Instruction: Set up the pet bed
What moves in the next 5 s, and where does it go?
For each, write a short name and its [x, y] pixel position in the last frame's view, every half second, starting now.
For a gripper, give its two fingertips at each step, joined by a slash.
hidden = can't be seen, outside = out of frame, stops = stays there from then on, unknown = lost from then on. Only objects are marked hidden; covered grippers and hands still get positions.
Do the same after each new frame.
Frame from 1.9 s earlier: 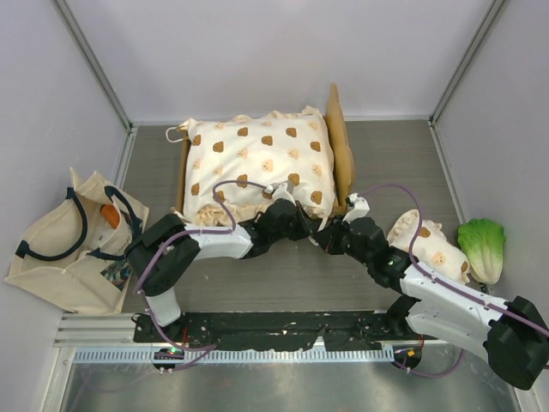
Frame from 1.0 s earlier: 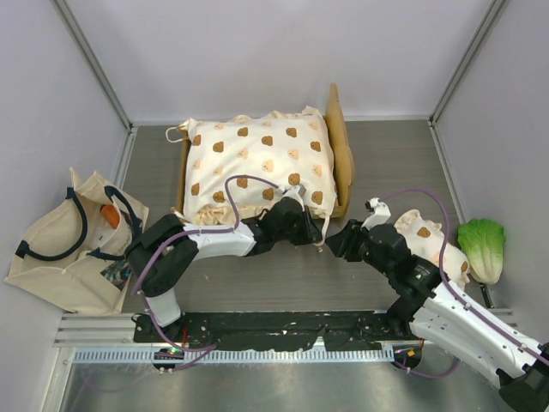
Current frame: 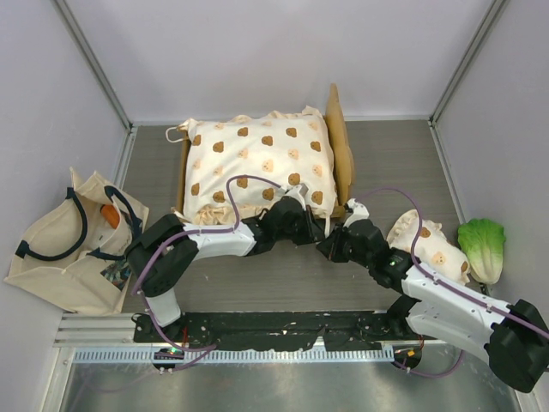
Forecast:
robot's left gripper: [326, 237]/[326, 237] [300, 235]/[323, 235] [282, 237]/[309, 241] [287, 234]/[310, 222] [303, 231]/[310, 224] [306, 226]/[308, 224] [306, 226]/[306, 226] [306, 240]/[306, 240] [298, 234]/[298, 234] [282, 230]/[282, 230] [267, 233]/[267, 233]
robot's right gripper: [319, 247]/[319, 247] [325, 251]/[325, 251] [326, 251]/[326, 251] [325, 249]/[326, 249] [326, 252]/[327, 252] [327, 254]/[327, 254] [327, 254]/[327, 254] [336, 249]/[337, 249] [344, 241]/[345, 241] [355, 240]/[355, 240] [367, 219]/[367, 219]

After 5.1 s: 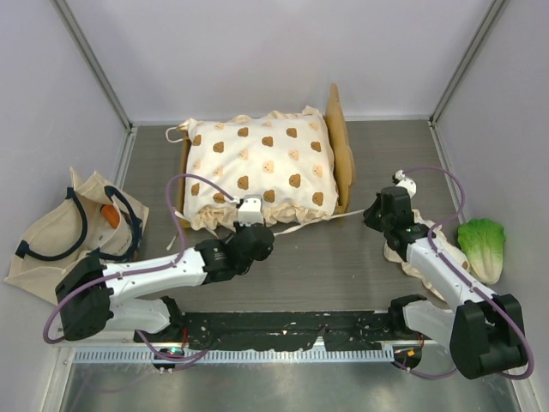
wooden pet bed frame: [267, 168] [267, 168] [267, 168] [267, 168] [267, 168] [270, 170] [299, 180] [295, 202] [278, 191] stops
large bear-print cushion with ties: [259, 169] [259, 169] [259, 169] [259, 169] [259, 169] [261, 172] [286, 186] [291, 210] [277, 202] stops
robot's left gripper: [264, 233]/[264, 233] [246, 231]/[247, 231] [244, 232]/[246, 232] [237, 211]/[268, 215] [221, 198]/[254, 201] [199, 202]/[232, 204] [185, 198]/[219, 199] [183, 198]/[217, 199] [183, 198]/[216, 198] [178, 193]/[207, 185] [183, 196]/[208, 185]
robot's right gripper: [367, 214]/[367, 214] [370, 207]/[370, 207] [369, 209]/[369, 209] [361, 203]/[381, 213] [346, 146]/[368, 151] [350, 158]/[352, 158] [376, 162]/[380, 160] [369, 148]/[371, 145] [336, 126]/[347, 106] [391, 92]/[426, 89] [367, 217]/[388, 233]

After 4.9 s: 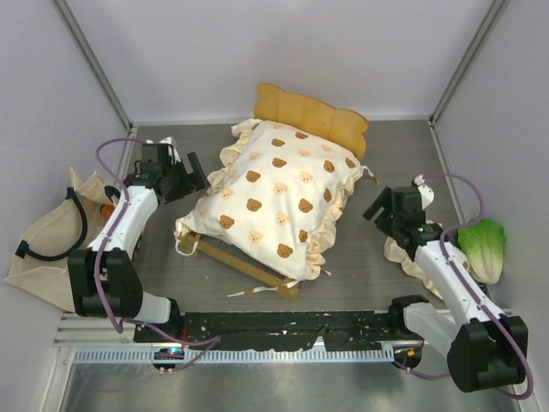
wooden pet bed frame: [278, 191] [278, 191] [284, 186] [287, 185] [282, 186] [279, 186] [279, 186] [279, 186] [279, 186] [272, 191] [265, 196]
large bear-print cushion with ties: [277, 198] [277, 198] [281, 195] [289, 191] [285, 193] [282, 194] [282, 194] [282, 194] [282, 194] [276, 195] [269, 196]
robot's left gripper: [184, 195]/[209, 184] [168, 207]/[195, 196] [182, 216]/[206, 203] [211, 241]/[236, 232] [227, 261]/[253, 253] [208, 251]/[234, 240] [192, 194]/[224, 187] [208, 191]/[239, 187] [206, 192]/[236, 188] [210, 194]/[240, 191] [222, 191]/[250, 193]
robot's right gripper: [368, 211]/[389, 227] [355, 211]/[376, 227] [346, 194]/[368, 207] [342, 160]/[364, 170] [318, 147]/[340, 153] [376, 126]/[402, 139] [380, 207]/[396, 224] [362, 232]/[376, 248] [347, 234]/[359, 244] [355, 226]/[357, 227] [354, 201]/[358, 202]

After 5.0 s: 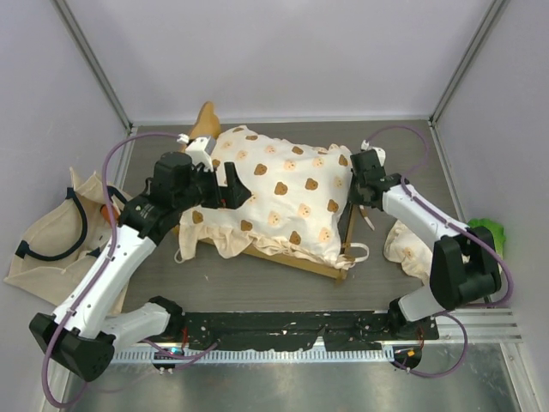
wooden pet bed frame: [264, 197] [260, 191] [255, 186] stops
large bear-print cushion with ties: [269, 197] [264, 192] [259, 187] [259, 187] [259, 187] [259, 187] [259, 187] [257, 187] [253, 185] stops
robot's left gripper: [223, 190]/[251, 193] [261, 199]/[288, 216] [316, 203]/[338, 231] [334, 221]/[346, 252] [336, 223]/[338, 229] [327, 212]/[334, 228] [328, 219]/[335, 235] [323, 217]/[323, 217] [301, 200]/[301, 200] [296, 198]/[296, 198] [294, 195]/[294, 195]
robot's right gripper: [354, 198]/[358, 199] [342, 176]/[346, 176] [337, 164]/[353, 166] [381, 180]/[397, 188] [371, 203]/[385, 212] [365, 212]/[379, 220] [364, 214]/[378, 222] [362, 215]/[374, 222] [341, 213]/[353, 215] [323, 224]/[336, 222] [318, 226]/[333, 223]

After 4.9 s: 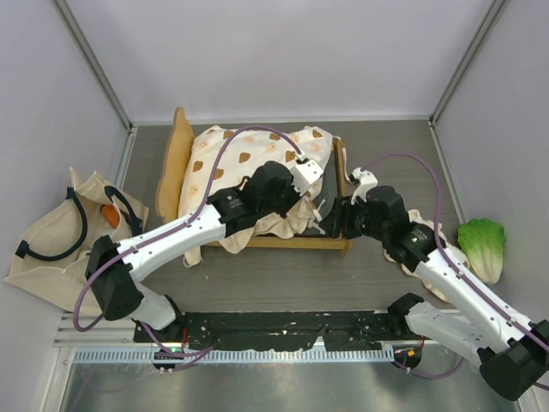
robot's left gripper: [294, 195]/[294, 195] [292, 192]/[292, 193] [293, 191]/[293, 191] [296, 189]/[296, 189] [289, 189]/[290, 190] [283, 191]/[283, 191] [282, 192]/[282, 192] [282, 191]/[283, 191] [283, 191]/[283, 191] [283, 192]/[284, 192] [288, 194]/[288, 194]
robot's right gripper: [320, 224]/[334, 221] [313, 222]/[314, 222] [306, 214]/[306, 214] [303, 209]/[304, 209] [293, 232]/[297, 232] [312, 227]/[322, 225] [306, 217]/[313, 218] [298, 208]/[304, 209] [291, 215]/[297, 216] [310, 213]/[310, 213] [326, 200]/[326, 200]

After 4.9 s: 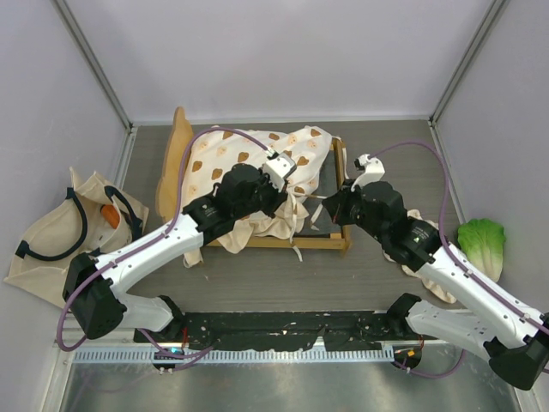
wooden pet bed frame: [255, 186] [255, 186] [255, 186] [255, 186] [255, 186] [255, 186] [255, 186] [258, 175] [257, 171] stops
large bear-print cushion with ties: [248, 184] [248, 184] [249, 184] [252, 185] [255, 186] [255, 186] [256, 187] [261, 177] [260, 172] stops
robot's left gripper: [287, 194]/[288, 194] [288, 194]/[288, 194] [289, 195]/[289, 195] [296, 207]/[297, 208] [303, 217]/[303, 217] [302, 216]/[315, 229] [288, 214]/[309, 233] [280, 226]/[301, 244] [267, 230]/[292, 246] [274, 221]/[300, 234] [272, 224]/[298, 236]
robot's right gripper: [326, 201]/[326, 201] [326, 206]/[327, 206] [325, 202]/[325, 202] [325, 224]/[326, 224] [325, 236]/[331, 235] [340, 227]/[358, 228] [345, 234]/[350, 235] [353, 211]/[355, 211] [354, 211]/[369, 213] [342, 249]/[350, 250] [327, 244]/[337, 244]

